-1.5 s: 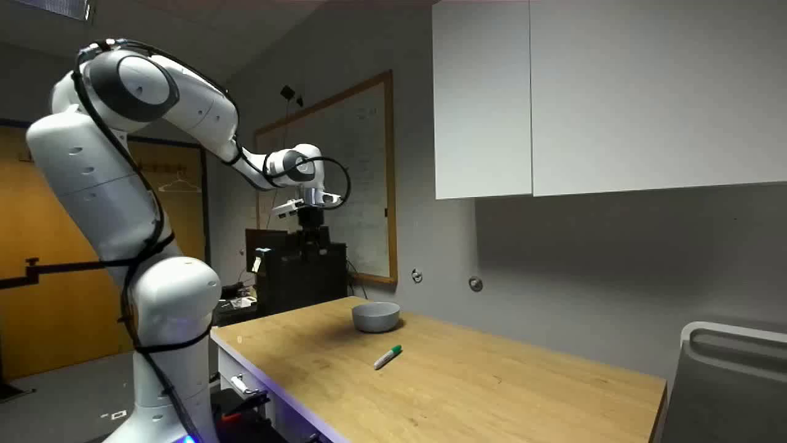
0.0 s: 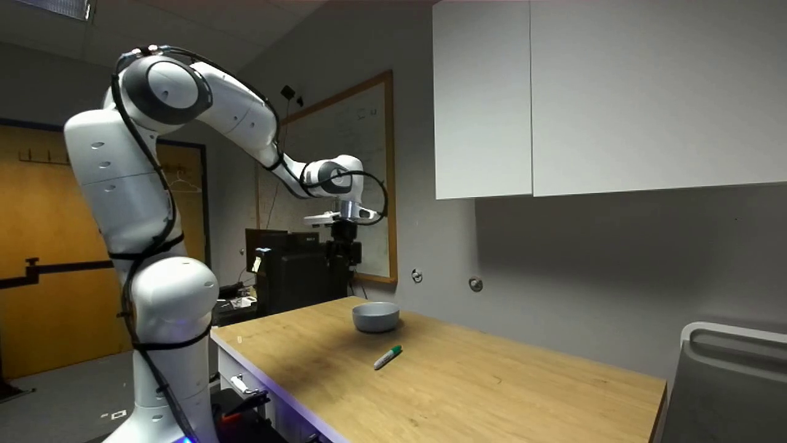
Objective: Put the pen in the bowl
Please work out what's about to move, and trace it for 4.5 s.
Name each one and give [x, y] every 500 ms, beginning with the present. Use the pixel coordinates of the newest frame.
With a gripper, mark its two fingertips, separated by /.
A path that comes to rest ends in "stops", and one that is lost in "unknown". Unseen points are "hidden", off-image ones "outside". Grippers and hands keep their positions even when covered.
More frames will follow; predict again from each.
marker pen with green cap: [387, 358] [387, 358] [387, 358] [387, 358] [387, 358] [389, 358] [395, 350] [397, 314] [394, 289] [390, 291]
gripper: [349, 278]/[332, 274] [376, 297]/[356, 290] [386, 318]/[368, 308] [393, 347]/[377, 334] [393, 362]/[377, 347] [390, 366]/[380, 358] [389, 359]/[386, 357] [392, 316]/[390, 315] [390, 286]/[388, 285] [384, 290]/[383, 289]

